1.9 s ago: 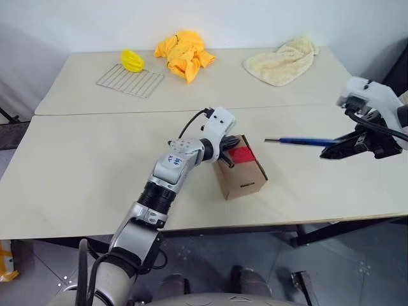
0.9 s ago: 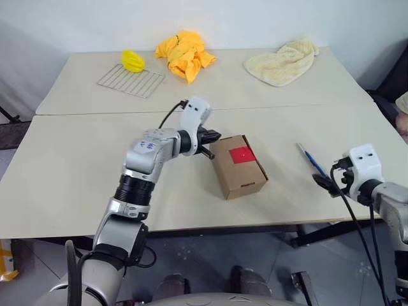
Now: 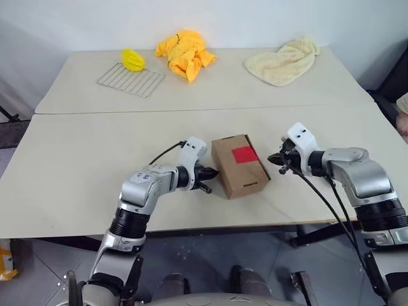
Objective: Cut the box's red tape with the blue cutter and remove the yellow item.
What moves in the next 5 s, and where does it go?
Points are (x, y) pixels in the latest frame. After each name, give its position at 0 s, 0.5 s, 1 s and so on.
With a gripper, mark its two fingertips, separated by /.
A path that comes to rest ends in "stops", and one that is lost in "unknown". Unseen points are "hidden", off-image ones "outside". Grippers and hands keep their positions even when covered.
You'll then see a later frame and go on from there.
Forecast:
cardboard box with red tape: (240, 166) (257, 170) (258, 170) (259, 170) (259, 170) (260, 171) (261, 171) (261, 171) (265, 172) (270, 174) (271, 175)
left gripper: (219, 173)/(218, 171) (237, 182)/(236, 180) (235, 179)/(234, 178) (226, 164)/(225, 162) (238, 154)/(238, 152) (252, 159)/(251, 157) (252, 165)/(252, 163) stops
right gripper: (267, 159)/(270, 156) (279, 173)/(280, 171) (283, 174)/(285, 171) (292, 165)/(301, 158) (283, 163)/(301, 152) (276, 169)/(298, 157) (280, 172)/(301, 161) (280, 173)/(300, 164) (288, 181)/(308, 172) (295, 192)/(315, 183) (305, 203)/(325, 191)

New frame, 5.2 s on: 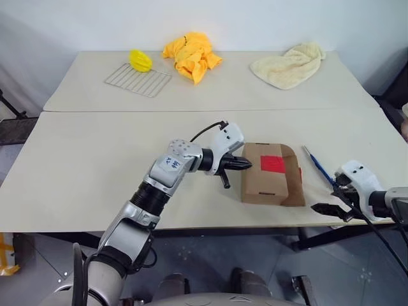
cardboard box with red tape: (271, 175) (271, 175) (271, 175) (262, 172) (261, 172) (261, 173) (268, 171) (285, 162) (283, 156) (286, 154) (288, 156)
blue cutter: (321, 168) (321, 168) (321, 168) (310, 163) (309, 163) (310, 163) (319, 166) (323, 168) (329, 171) stops
left gripper: (252, 166)/(252, 164) (252, 168)/(251, 166) (252, 173)/(251, 171) (254, 177)/(254, 175) (255, 177)/(254, 175) (258, 177)/(257, 175) (265, 177)/(264, 175) (269, 168)/(268, 166) (262, 188)/(261, 186) (269, 195)/(269, 193) (265, 187)/(264, 185)
right gripper: (310, 207)/(330, 194) (297, 195)/(307, 190) (288, 187)/(291, 188) (276, 178)/(280, 180) (275, 179)/(279, 181) (268, 187)/(271, 189) (275, 185)/(277, 187) (294, 175)/(296, 177) (285, 165)/(287, 166) (292, 162)/(294, 163) (298, 162)/(300, 163)

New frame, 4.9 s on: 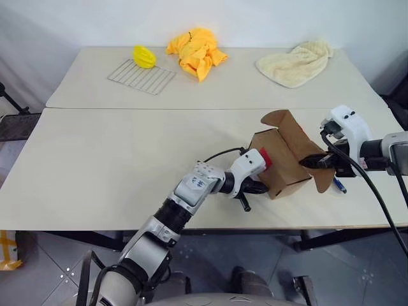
cardboard box with red tape: (288, 156) (287, 156) (287, 156) (290, 157) (293, 157) (292, 157) (296, 157) (297, 159) (293, 168) (287, 176) (286, 176)
yellow plush toy: hidden hidden hidden hidden hidden hidden (280, 164) (281, 167) (268, 170) (259, 175) (261, 175)
left gripper: (269, 190)/(268, 188) (247, 173)/(246, 171) (286, 157)/(285, 155) (288, 158)/(288, 157) (291, 160)/(291, 158) (284, 165)/(283, 163) (272, 171)/(271, 169) (264, 173)/(263, 171) (246, 183)/(246, 181) (242, 193)/(241, 191) (244, 193)/(243, 191)
right gripper: (298, 163)/(300, 163) (298, 162)/(300, 163) (298, 162)/(300, 163) (300, 164)/(302, 164) (303, 166)/(305, 166) (301, 164)/(303, 165) (306, 163)/(308, 164) (313, 166)/(315, 167) (319, 178)/(320, 179) (309, 190)/(314, 189) (303, 184)/(315, 181)

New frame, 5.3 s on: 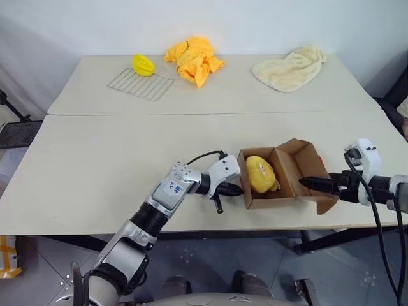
cardboard box with red tape: (286, 176) (288, 174) (291, 173) (294, 173) (296, 177) (297, 183) (300, 171) (300, 163) (295, 166) (291, 168) (288, 170)
yellow plush toy: (261, 175) (261, 174) (261, 174) (264, 174) (265, 177) (265, 178) (266, 167) (268, 161) (221, 152) (174, 144) (140, 139)
left gripper: (245, 193)/(244, 191) (239, 191)/(239, 189) (234, 177)/(231, 171) (250, 168)/(248, 149) (272, 191)/(276, 165) (267, 189)/(271, 171) (273, 172)/(274, 163) (275, 165)/(276, 156) (227, 154)/(225, 148) (179, 144)/(173, 140) (149, 136)/(130, 134)
right gripper: (299, 180)/(316, 177) (323, 171)/(343, 163) (345, 173)/(367, 158) (350, 207)/(369, 180) (349, 226)/(372, 198) (347, 228)/(374, 202) (351, 222)/(378, 196) (354, 211)/(381, 184) (344, 191)/(364, 163) (333, 170)/(347, 142) (326, 157)/(335, 128)

